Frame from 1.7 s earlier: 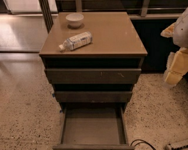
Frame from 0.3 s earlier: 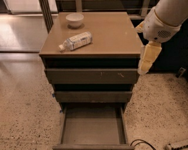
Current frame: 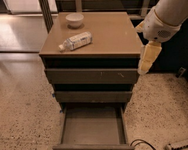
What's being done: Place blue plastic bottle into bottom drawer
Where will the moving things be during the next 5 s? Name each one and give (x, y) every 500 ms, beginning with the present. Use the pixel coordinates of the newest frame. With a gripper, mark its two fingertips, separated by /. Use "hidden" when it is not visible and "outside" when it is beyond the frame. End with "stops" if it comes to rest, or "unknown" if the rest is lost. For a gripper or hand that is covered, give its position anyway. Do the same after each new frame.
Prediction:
robot gripper with yellow fingers: (142, 73)/(135, 29) (134, 68)/(129, 24) (127, 63)/(120, 21) (118, 60)/(109, 20) (111, 56)/(100, 19) (104, 52)/(92, 18) (97, 48)/(83, 17) (95, 48)/(82, 17) (91, 47)/(78, 17) (89, 50)/(75, 21) (87, 50)/(74, 25)

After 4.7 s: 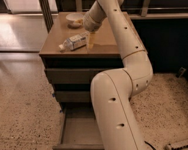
clear plastic bottle with blue label: (77, 41) (77, 42) (77, 42) (76, 42) (76, 42) (73, 38) (69, 30) (70, 31) (76, 42) (76, 47) (78, 55)
robot gripper with yellow fingers: (89, 51)/(74, 23) (86, 50)/(74, 27) (83, 48)/(74, 31) (81, 47)/(75, 34) (81, 47)/(75, 34) (78, 43)/(71, 30) (74, 36)/(66, 21) (77, 37)/(68, 21) (83, 49)/(73, 32) (84, 54)/(73, 37) (86, 61)/(75, 45)

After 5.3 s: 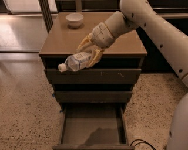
clear plastic bottle with blue label: (80, 61) (82, 68) (83, 74) (85, 82) (85, 92) (85, 102) (86, 109) (88, 114) (89, 120) (90, 122) (91, 125)
robot gripper with yellow fingers: (88, 67)/(77, 52) (89, 74)/(79, 59) (90, 80)/(81, 66) (91, 88)/(82, 74) (91, 97)/(83, 84) (90, 107)/(83, 94) (91, 114)/(85, 101) (93, 120)/(87, 107) (95, 125)/(89, 113) (95, 127)/(90, 116) (96, 130)/(91, 118)

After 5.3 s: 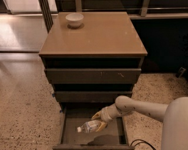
clear plastic bottle with blue label: (92, 126) (91, 129) (91, 131) (90, 132) stops
robot gripper with yellow fingers: (97, 131)/(92, 120) (95, 134)/(91, 122) (94, 136)/(91, 124) (94, 137)/(90, 126) (93, 137)/(90, 126) (92, 136)/(89, 126) (92, 137)/(89, 127) (92, 138)/(89, 128) (92, 137)/(89, 127) (92, 137)/(89, 124) (96, 142)/(90, 118)

